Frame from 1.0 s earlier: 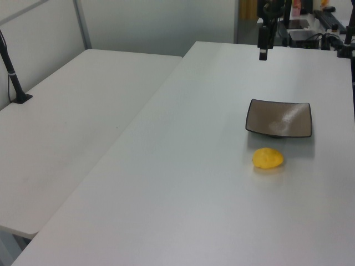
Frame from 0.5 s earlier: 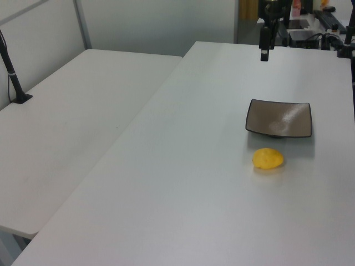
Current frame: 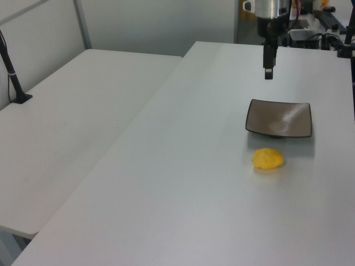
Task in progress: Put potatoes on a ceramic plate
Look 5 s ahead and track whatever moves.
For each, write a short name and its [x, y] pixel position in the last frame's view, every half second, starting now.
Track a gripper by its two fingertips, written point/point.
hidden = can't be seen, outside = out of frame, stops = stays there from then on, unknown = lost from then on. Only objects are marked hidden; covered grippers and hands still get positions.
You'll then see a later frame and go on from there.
yellow potato: [268, 158] [268, 158] [268, 158] [268, 159] [267, 159] [265, 153] [264, 134] [265, 112] [282, 111] [279, 118] [277, 119]
gripper: [272, 66]/[269, 78] [267, 94]/[266, 108] [266, 121]/[268, 137] [267, 141]/[270, 157] [269, 149]/[272, 165] [268, 151]/[270, 163] [265, 130]/[266, 142] [269, 108]/[268, 119] [270, 104]/[268, 119] [278, 93]/[276, 108] [272, 60]/[266, 71]

